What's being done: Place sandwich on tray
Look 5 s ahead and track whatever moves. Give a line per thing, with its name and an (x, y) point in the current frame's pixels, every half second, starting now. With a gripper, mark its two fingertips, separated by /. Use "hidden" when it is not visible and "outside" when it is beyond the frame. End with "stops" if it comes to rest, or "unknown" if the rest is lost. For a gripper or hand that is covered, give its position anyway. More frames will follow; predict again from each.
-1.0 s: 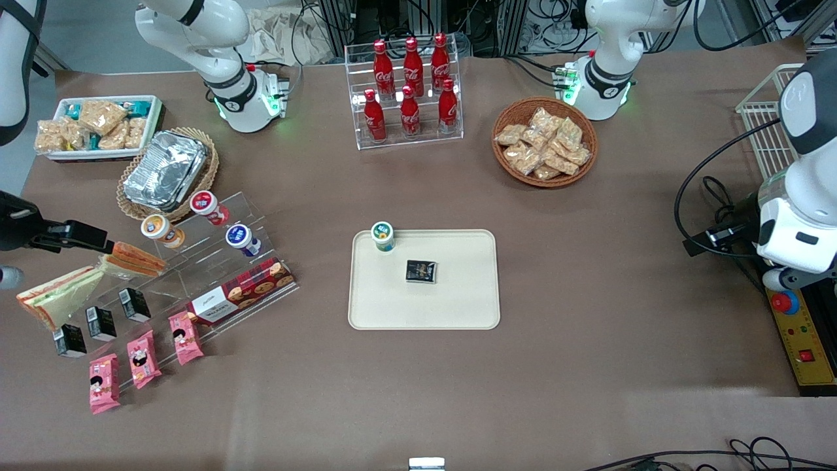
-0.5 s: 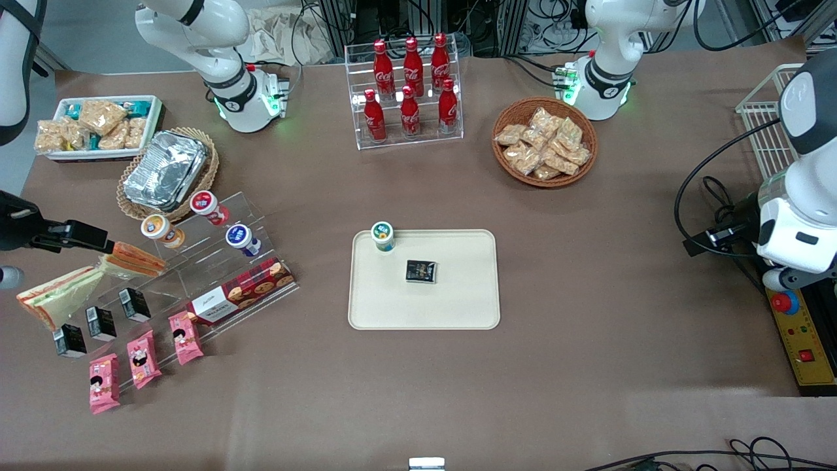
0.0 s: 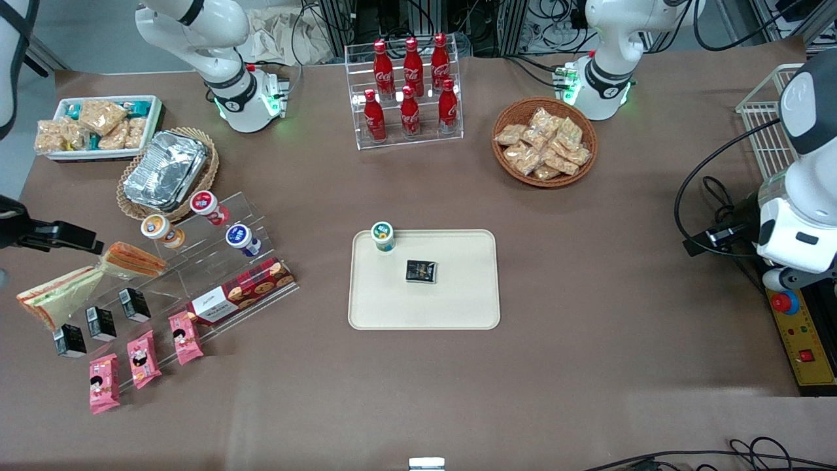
wrapped triangular sandwich: (60, 294) (60, 294) (60, 294) (60, 294) (60, 294) (60, 294) (60, 293) (55, 295) (34, 299) (53, 307) (194, 307)
gripper: (54, 247)/(101, 249) (16, 246)/(64, 253) (6, 261)/(47, 277) (1, 273)/(32, 294) (17, 282)/(47, 303) (29, 289)/(58, 310) (31, 293)/(52, 308) (33, 300)/(45, 307) (7, 301)/(21, 307) (29, 307)/(50, 307) (177, 304)/(199, 297)

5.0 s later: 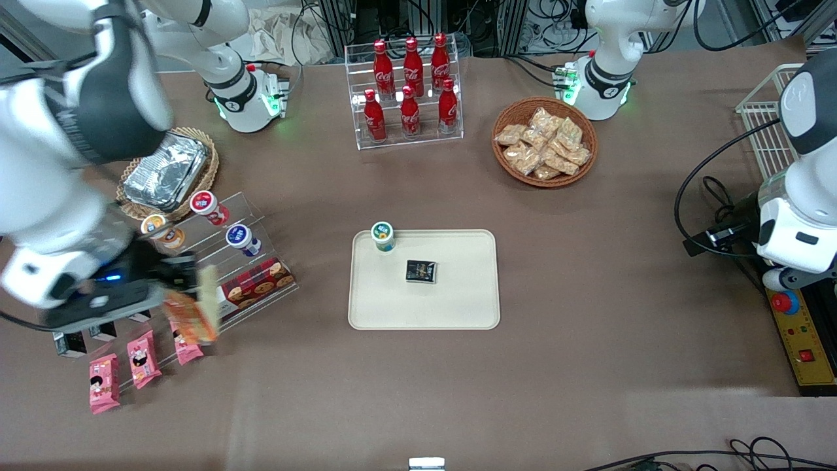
wrapped triangular sandwich: (194, 307) (329, 309) (394, 308) (414, 313) (421, 306) stops
gripper: (177, 304)/(199, 297) (312, 302)/(330, 291) (385, 304)/(399, 290) (409, 313)/(418, 298) (428, 304)/(434, 289) (426, 306)/(432, 288) (423, 309)/(439, 278) (349, 320)/(382, 290) (247, 318)/(293, 294) (166, 303)/(217, 285) (94, 292)/(147, 282)

